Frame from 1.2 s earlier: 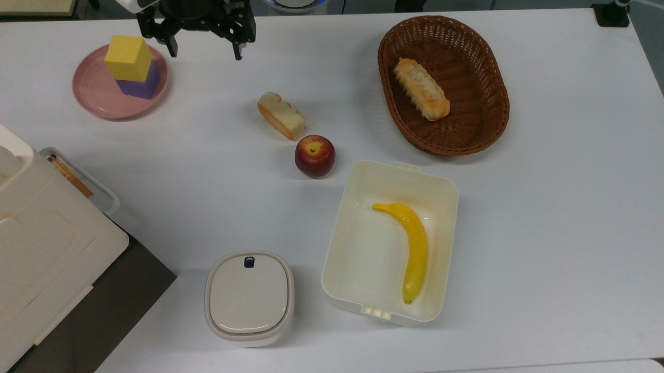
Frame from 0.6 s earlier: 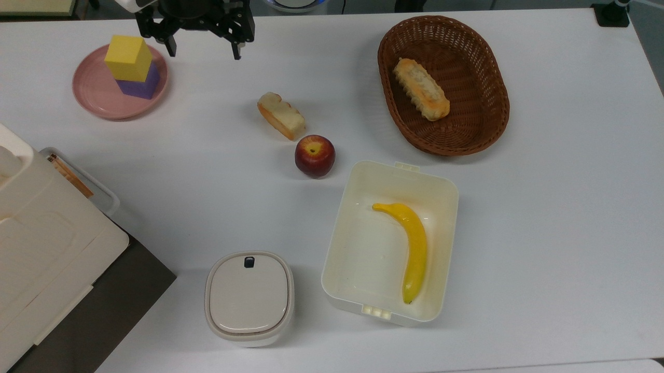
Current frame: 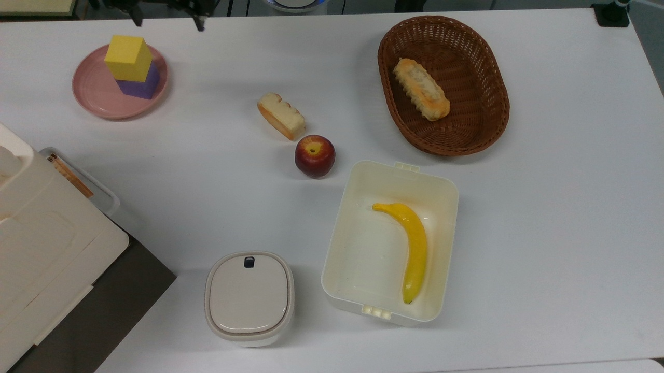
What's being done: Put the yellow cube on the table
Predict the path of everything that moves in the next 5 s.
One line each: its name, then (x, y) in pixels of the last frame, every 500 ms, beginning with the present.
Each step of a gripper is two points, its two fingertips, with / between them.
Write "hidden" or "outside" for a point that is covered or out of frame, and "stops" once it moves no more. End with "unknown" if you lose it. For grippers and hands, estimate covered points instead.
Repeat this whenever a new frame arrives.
yellow cube: (129, 58) (129, 58) (129, 58) (129, 58) (130, 59) (132, 62) (139, 75) (182, 109) (213, 147) (231, 180) (231, 180)
gripper: (144, 22)/(200, 27) (88, 7)/(137, 11) (88, 29)/(131, 30) (103, 43)/(147, 47) (103, 46)/(144, 50) (118, 52)/(142, 53) (121, 59)/(145, 60) (168, 96)/(192, 97) (195, 132)/(226, 133) (200, 135)/(249, 137) (181, 85)/(237, 89)

